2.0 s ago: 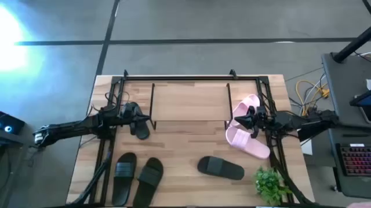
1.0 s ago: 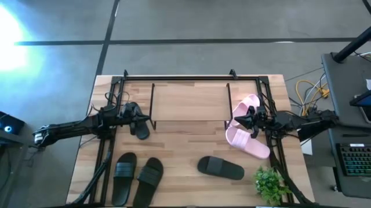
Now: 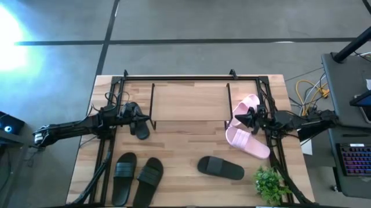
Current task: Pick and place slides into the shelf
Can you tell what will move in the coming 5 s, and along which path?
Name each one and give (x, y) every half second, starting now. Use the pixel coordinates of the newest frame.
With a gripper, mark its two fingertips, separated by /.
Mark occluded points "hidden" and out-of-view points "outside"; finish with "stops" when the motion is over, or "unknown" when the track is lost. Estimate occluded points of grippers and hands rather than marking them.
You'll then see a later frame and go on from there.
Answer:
robot's right gripper: (235, 116)/(235, 116) (248, 107)/(248, 107) (256, 99)/(254, 99) (225, 98)/(227, 97) (228, 114)/(232, 111) (228, 131)/(233, 126) (250, 140)/(256, 139) (243, 141)/(249, 143) (246, 141)/(251, 143) (245, 139)/(248, 140) (245, 141)/(245, 141)

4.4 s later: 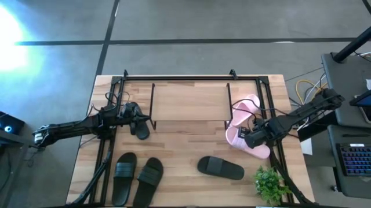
pink slide: (248, 143) (243, 144) (239, 145) (235, 147) (217, 143) (206, 143) (202, 145) (202, 145) (198, 149) (192, 152) (189, 150)
black slide: (221, 168) (221, 168) (221, 168) (221, 168) (221, 168) (221, 168) (221, 168) (221, 168) (221, 172) (220, 175) (219, 176)
robot's right gripper: (245, 138)/(249, 140) (246, 140)/(246, 141) (242, 142)/(242, 142) (233, 145)/(234, 145) (215, 138)/(215, 138) (202, 139)/(203, 139) (201, 138)/(202, 138) (209, 152)/(209, 152) (210, 157)/(210, 157) (191, 153)/(191, 153) (187, 150)/(187, 150)

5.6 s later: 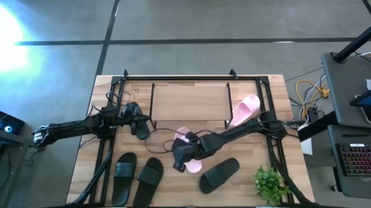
robot's right gripper: (177, 153)/(177, 153) (175, 148)/(175, 148) (179, 140)/(179, 140) (184, 143)/(184, 143) (211, 161)/(211, 161) (221, 174)/(221, 174) (219, 172)/(219, 172) (223, 171)/(226, 170) (222, 174)/(228, 171) (215, 178)/(220, 175) (208, 181)/(211, 179)

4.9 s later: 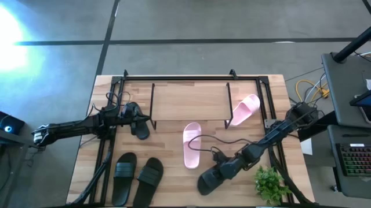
pink slide: (192, 146) (192, 146) (192, 146) (192, 146) (192, 146) (193, 146) (194, 146) (199, 142) (202, 140) stops
black slide: (216, 176) (203, 174) (182, 166) (161, 157) (160, 154) (162, 153) (164, 153) (173, 153) (177, 151) stops
robot's right gripper: (209, 181)/(212, 178) (199, 172)/(199, 172) (182, 149)/(182, 149) (158, 152)/(158, 152) (159, 149)/(159, 149) (159, 146)/(160, 149) (157, 147)/(160, 150) (163, 153)/(167, 154) (174, 145)/(179, 145) (182, 157)/(183, 152) (180, 160)/(182, 155)

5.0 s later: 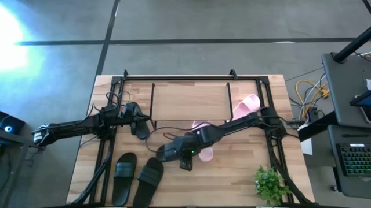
black slide: (179, 151) (168, 159) (174, 154) (174, 155) (173, 156) (173, 157) (172, 160) (172, 163) stops
robot's right gripper: (180, 160)/(182, 155) (165, 158)/(166, 155) (176, 148)/(176, 148) (174, 148)/(174, 148) (172, 149)/(172, 149) (169, 160)/(169, 160) (163, 162)/(163, 162) (158, 152)/(158, 152) (157, 156)/(157, 156) (163, 157)/(163, 157) (172, 139)/(172, 139)

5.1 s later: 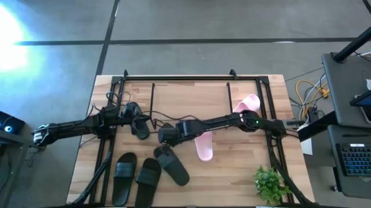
robot's left gripper: (151, 118)/(151, 118) (151, 118)/(151, 118) (151, 117)/(151, 117) (142, 100)/(142, 100) (143, 123)/(143, 123) (137, 135)/(137, 135) (142, 156)/(142, 156) (151, 155)/(151, 155) (156, 159)/(156, 159) (166, 156)/(166, 156) (160, 162)/(160, 162)
robot's right gripper: (169, 140)/(169, 140) (157, 155)/(157, 155) (158, 154)/(158, 154) (169, 146)/(169, 146) (172, 140)/(172, 140) (180, 126)/(180, 126) (182, 128)/(182, 128) (184, 135)/(184, 135) (187, 138)/(187, 138) (188, 143)/(188, 143) (191, 165)/(191, 165)

